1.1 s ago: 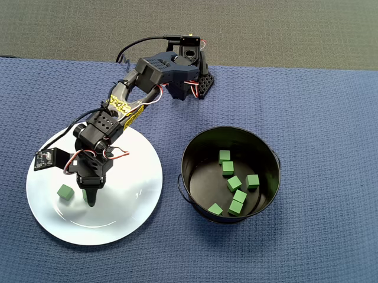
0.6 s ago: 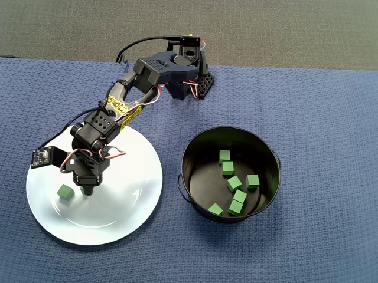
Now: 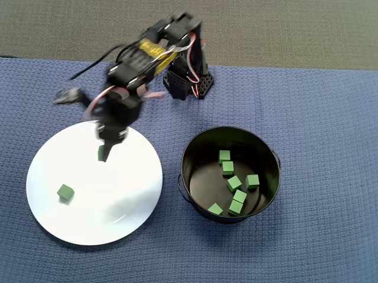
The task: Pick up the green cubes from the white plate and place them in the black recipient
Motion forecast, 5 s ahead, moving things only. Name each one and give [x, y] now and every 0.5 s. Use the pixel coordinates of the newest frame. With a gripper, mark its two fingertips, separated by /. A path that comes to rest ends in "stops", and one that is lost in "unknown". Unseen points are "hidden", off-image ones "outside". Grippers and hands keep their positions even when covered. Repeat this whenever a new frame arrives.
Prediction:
green cube: [103, 153] [201, 163] [220, 189] [208, 188] stops
green cube: [66, 192] [66, 192] [66, 192] [66, 192] [66, 192] [66, 192] [66, 192] [66, 192] [65, 192] [64, 190] [59, 178]
green cube: [240, 197] [240, 197] [244, 197] [252, 198] stops
gripper: [101, 156]/[100, 157] [199, 162]/[200, 164] [185, 161]/[193, 171] [80, 169]/[80, 169] [53, 177]/[66, 193] [41, 181]/[58, 197] [43, 186]/[59, 200] [52, 189]/[67, 202] [56, 191]/[69, 202] [57, 193]/[60, 195] [53, 183]/[54, 185]

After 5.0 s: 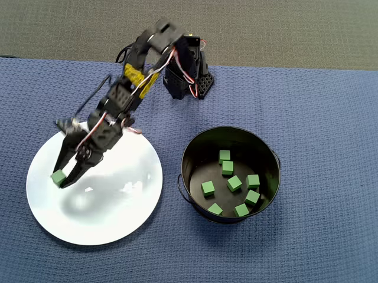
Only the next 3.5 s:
green cube: [208, 188] [208, 188] [208, 188] [208, 188] [217, 192] [232, 197] stops
green cube: [59, 178] [131, 147] [201, 134] [203, 145] [204, 161] [208, 177] stops
gripper: [53, 183]/[54, 185] [122, 154]/[123, 155] [204, 140]/[204, 140] [204, 147]/[205, 148] [206, 153]/[210, 162] [192, 114]/[192, 114] [180, 113]/[180, 113] [177, 119]/[177, 119]

